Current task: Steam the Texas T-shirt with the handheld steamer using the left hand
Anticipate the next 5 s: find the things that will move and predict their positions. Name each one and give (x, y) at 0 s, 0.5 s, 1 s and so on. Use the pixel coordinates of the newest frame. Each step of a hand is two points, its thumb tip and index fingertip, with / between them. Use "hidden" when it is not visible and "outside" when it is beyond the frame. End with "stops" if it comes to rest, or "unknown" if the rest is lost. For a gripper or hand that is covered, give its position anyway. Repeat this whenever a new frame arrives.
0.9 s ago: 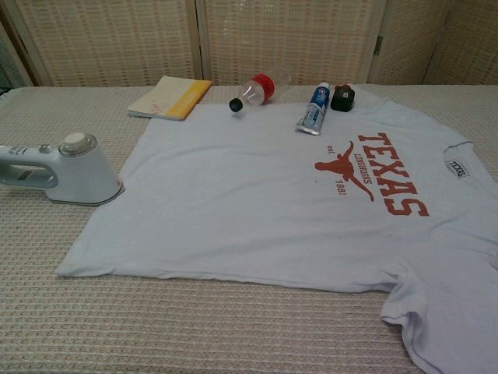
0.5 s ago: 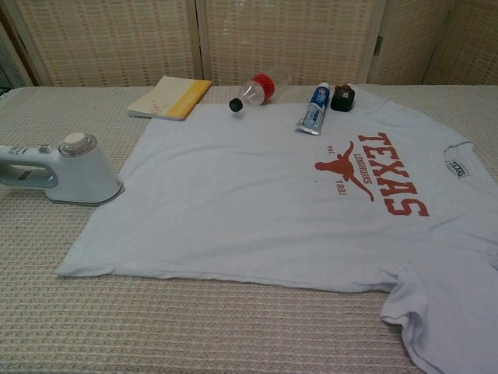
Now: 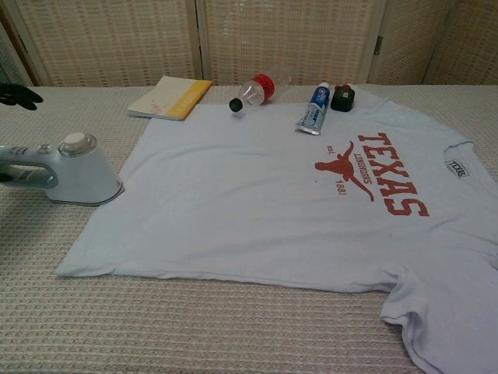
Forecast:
white handheld steamer: (67, 170) (67, 170) (67, 170) (69, 166) (78, 144) (135, 148) (188, 179) (191, 193) (126, 152) (147, 144) (203, 169)
left robot hand: (12, 178)/(37, 108) (39, 172)/(51, 134) (41, 174)/(47, 151) (50, 169)/(54, 147) (56, 149)/(60, 123) (111, 151)/(118, 121) (166, 179)/(174, 149) (170, 189)/(178, 162) (108, 155)/(112, 130) (128, 147)/(132, 122) (184, 165)/(191, 140)
right robot hand: outside outside outside outside (496, 202)/(424, 180) (443, 226)/(375, 211) (424, 246)/(361, 231) (423, 260)/(361, 244) stops

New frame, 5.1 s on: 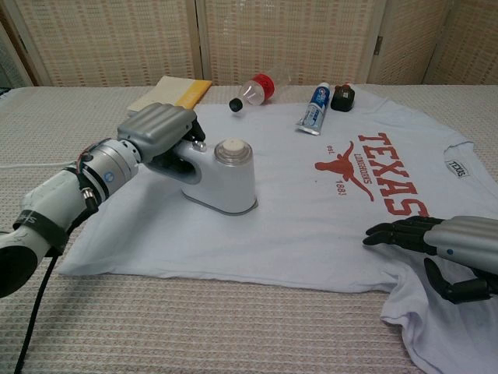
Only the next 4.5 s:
white handheld steamer: (212, 175) (151, 150) (89, 126) (136, 160) (156, 198) (121, 190) (47, 172) (40, 150) (42, 159) (43, 162)
left robot hand: (192, 170)/(200, 146) (133, 150)/(138, 128) (75, 136)/(72, 110) (113, 166)/(116, 137) (132, 198)/(140, 170) (98, 189)/(106, 165) (23, 173)/(27, 148) (19, 158)/(17, 131) (22, 165)/(27, 111) outside
right robot hand: (426, 259)/(363, 242) (423, 260)/(360, 243) (426, 256)/(362, 238) (425, 256)/(362, 239) (425, 260)/(362, 243) (421, 260)/(358, 243) (424, 259)/(360, 241) (461, 227)/(388, 206) (483, 208)/(407, 186) (496, 197)/(421, 173)

